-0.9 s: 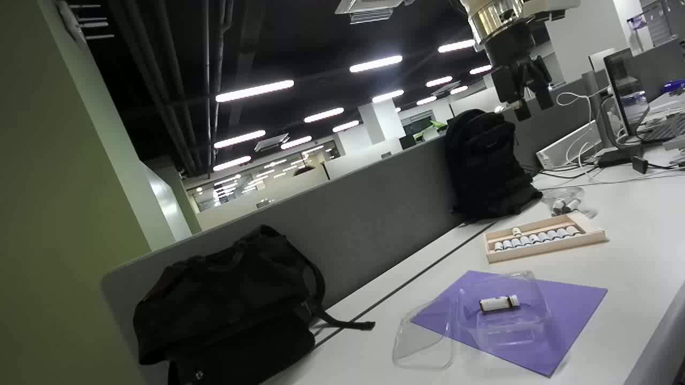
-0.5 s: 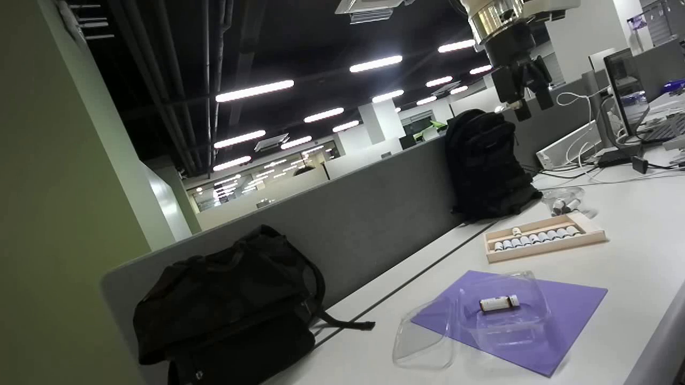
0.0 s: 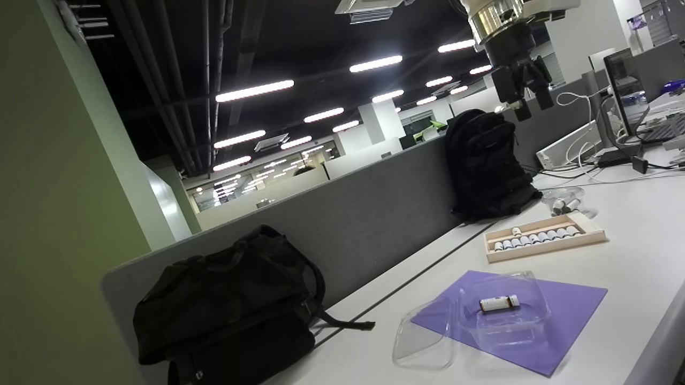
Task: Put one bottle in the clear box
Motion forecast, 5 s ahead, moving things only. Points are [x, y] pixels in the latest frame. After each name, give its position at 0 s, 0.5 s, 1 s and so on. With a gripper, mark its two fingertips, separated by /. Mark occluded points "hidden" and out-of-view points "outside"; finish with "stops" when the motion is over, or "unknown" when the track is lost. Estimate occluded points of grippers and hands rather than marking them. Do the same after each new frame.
gripper: [545, 108]/[525, 118] [545, 108]/[525, 118] [545, 108]/[525, 118] [545, 108]/[525, 118] [545, 108]/[525, 118] [545, 108]/[525, 118] [541, 107]/[519, 118] [540, 111]/[511, 122] [540, 119]/[510, 130] [541, 125]/[511, 135] [537, 156]/[508, 164]

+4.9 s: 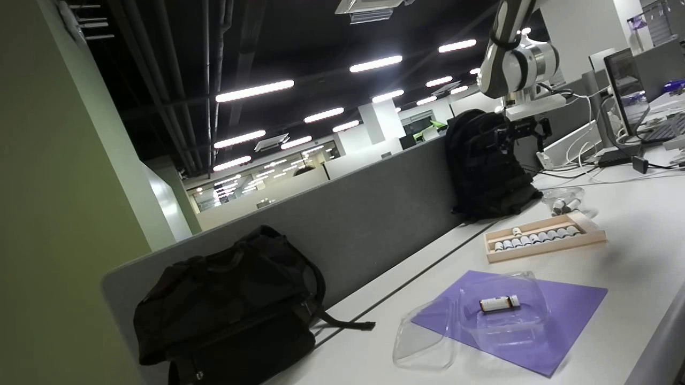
small bottle with white label and cap: [517, 231] [517, 231] [517, 231] [517, 231] [517, 231] [516, 231] [516, 231] [508, 214] [499, 210] [495, 225] [497, 237]
gripper: [539, 152]/[510, 160] [528, 167]/[501, 175] [524, 179]/[496, 186] [521, 211]/[493, 216] [529, 220]/[501, 225] [529, 232]/[505, 236] [521, 233]/[512, 234] [516, 214]/[508, 216] [498, 205]/[490, 208] [491, 224]/[484, 227] [495, 234]/[488, 238]

